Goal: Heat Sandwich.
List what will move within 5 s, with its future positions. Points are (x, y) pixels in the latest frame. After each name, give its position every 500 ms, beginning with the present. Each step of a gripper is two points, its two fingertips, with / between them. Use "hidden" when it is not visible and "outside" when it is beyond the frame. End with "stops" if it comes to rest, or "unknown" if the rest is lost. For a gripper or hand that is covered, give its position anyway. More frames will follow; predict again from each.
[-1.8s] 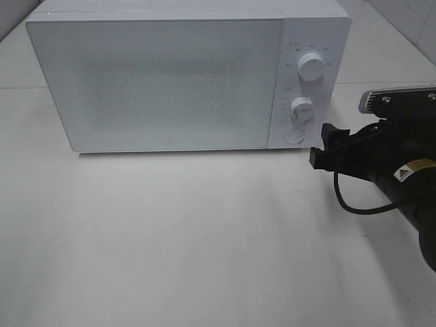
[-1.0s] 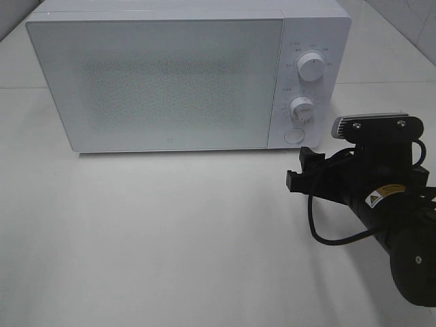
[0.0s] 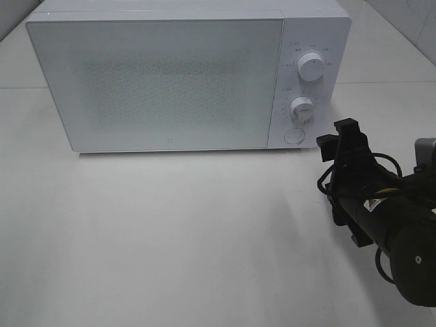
white microwave door: (161, 84) (161, 84) (161, 84) (161, 84) (161, 84) (161, 84) (161, 84) (146, 118) (108, 144) (95, 151) (95, 151)
right gripper: (322, 146)/(321, 140) (319, 165)/(318, 159) (315, 166)/(315, 160) (310, 145)/(309, 139) (296, 142)/(295, 138) (293, 139)/(293, 135) (292, 138)/(292, 133) (291, 138)/(291, 133) (291, 138)/(291, 134) (290, 137)/(290, 133) (291, 141)/(291, 137)

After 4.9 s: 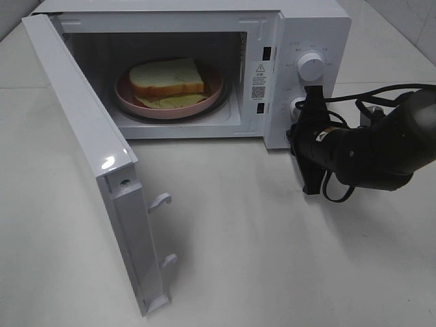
right gripper: (290, 137)/(290, 132) (292, 159)/(296, 157) (294, 181)/(302, 183) (296, 203)/(308, 208) (315, 178)/(323, 191) (330, 170)/(334, 191) (335, 170)/(338, 195) (320, 154)/(323, 180) (280, 123)/(281, 147) (242, 112)/(243, 134) (205, 106)/(205, 127)

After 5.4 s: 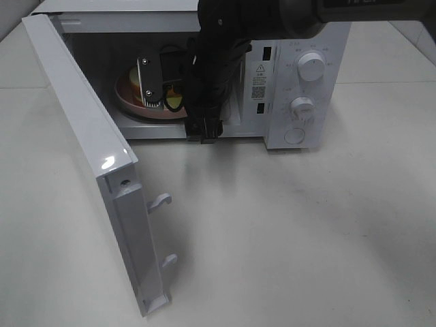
pink plate: (169, 90) (170, 90) (172, 91) (174, 93) (178, 98) (182, 103) (185, 109) (198, 115) (230, 127) (272, 144) (328, 149)
sandwich: (168, 83) (169, 83) (171, 84) (174, 87) (177, 92) (181, 97) (184, 101) (199, 107) (233, 119) (277, 135) (332, 140)
right gripper: (192, 102)/(193, 123) (189, 105)/(190, 119) (188, 108)/(188, 116) (191, 112)/(191, 117) (199, 114)/(198, 120) (211, 118)/(210, 124) (224, 121)/(222, 127) (247, 128)/(245, 135) (288, 147)/(285, 155) (325, 176)/(320, 186) (368, 195)/(371, 211)

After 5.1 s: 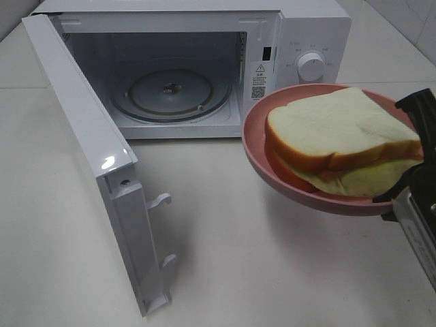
pink plate: (339, 149) (394, 139) (418, 119) hidden hidden hidden hidden hidden hidden hidden hidden
sandwich: (344, 141) (396, 131) hidden hidden hidden hidden hidden hidden hidden hidden hidden
right gripper: (377, 198)/(383, 215) (429, 184)/(431, 196) outside outside outside outside outside outside (429, 198)/(422, 208) (431, 197)/(422, 209) (432, 195)/(422, 213)

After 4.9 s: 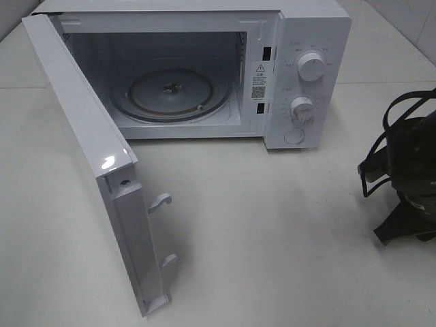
right gripper: (432, 196)/(422, 210) (435, 191)/(422, 225) (433, 178)/(427, 211) outside outside outside outside outside outside outside outside

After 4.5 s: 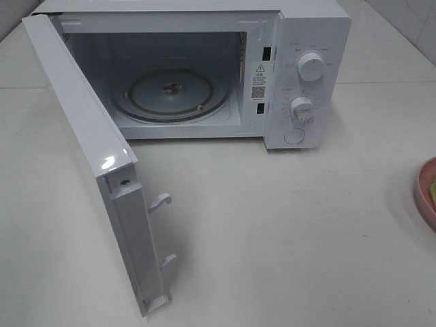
white microwave door: (95, 151) (95, 151) (95, 151) (95, 151) (95, 151) (95, 151) (115, 143) (146, 117) (159, 95) (159, 88) (159, 88)
left gripper: outside outside outside outside outside (22, 108)/(25, 114) (61, 110)/(64, 116) (121, 102)/(124, 108) (177, 82)/(180, 87) (213, 69)/(216, 73) (236, 63)/(240, 67)

